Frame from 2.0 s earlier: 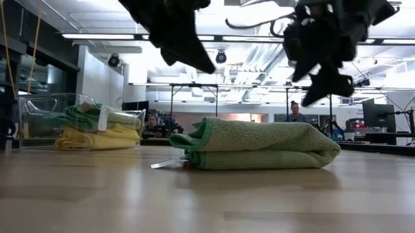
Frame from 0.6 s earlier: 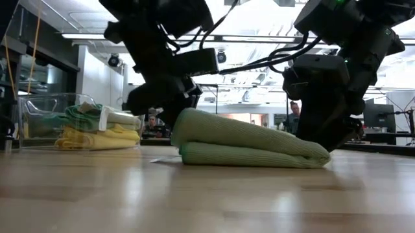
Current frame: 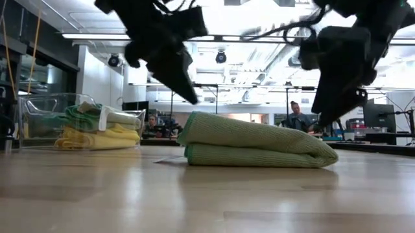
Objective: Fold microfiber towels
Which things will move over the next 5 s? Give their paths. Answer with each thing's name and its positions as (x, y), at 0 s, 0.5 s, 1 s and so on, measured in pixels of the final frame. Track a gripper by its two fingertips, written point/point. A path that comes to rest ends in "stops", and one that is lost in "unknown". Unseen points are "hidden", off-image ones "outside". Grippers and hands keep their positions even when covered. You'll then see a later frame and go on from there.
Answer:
green microfiber towel: (254, 142) (254, 142) (252, 144) (251, 146) (251, 147) (251, 147) (251, 147) (249, 147) (234, 139) (191, 103) (133, 69)
robot's left gripper: (197, 103)/(197, 103) (223, 79)/(224, 76) (249, 116)/(252, 120) (236, 161)/(236, 176) (235, 165)/(234, 178) (234, 166)/(234, 178) (234, 166)/(234, 178) (233, 165)/(232, 177) (219, 163)/(219, 164) (201, 76)/(201, 76) (127, 48)/(127, 48)
robot's right gripper: (315, 117)/(321, 129) (315, 99)/(322, 110) (316, 105)/(323, 115) (312, 108)/(320, 119) (309, 110)/(318, 121) stops

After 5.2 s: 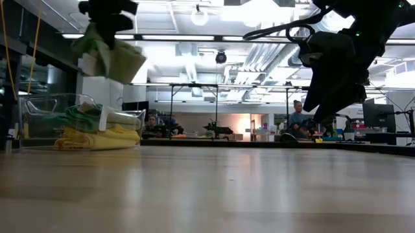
green microfiber towel: (110, 56) (91, 81) (92, 98) (96, 109) (97, 108) (97, 109) (96, 110) (90, 112) (92, 110) stops
robot's left gripper: (111, 49)/(111, 49) (95, 73)/(95, 73) (104, 98)/(104, 99) (108, 116)/(109, 116) (101, 116)/(110, 121) (114, 90)/(125, 94) (110, 107)/(111, 107) (89, 122)/(89, 122) (108, 105)/(109, 105) (148, 62)/(150, 61) outside

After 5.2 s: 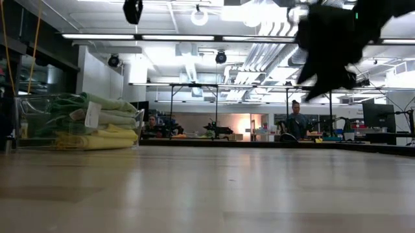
robot's left gripper: outside (151, 12)/(151, 12) (124, 30)/(124, 30) (109, 57)/(109, 57) stops
robot's right gripper: (299, 91)/(306, 105) (292, 18)/(292, 20) (297, 11)/(297, 11) (298, 11)/(298, 11) (311, 7)/(311, 7) (336, 7)/(336, 7) (357, 21)/(357, 21) (352, 38)/(352, 38) (345, 46)/(345, 46) stops

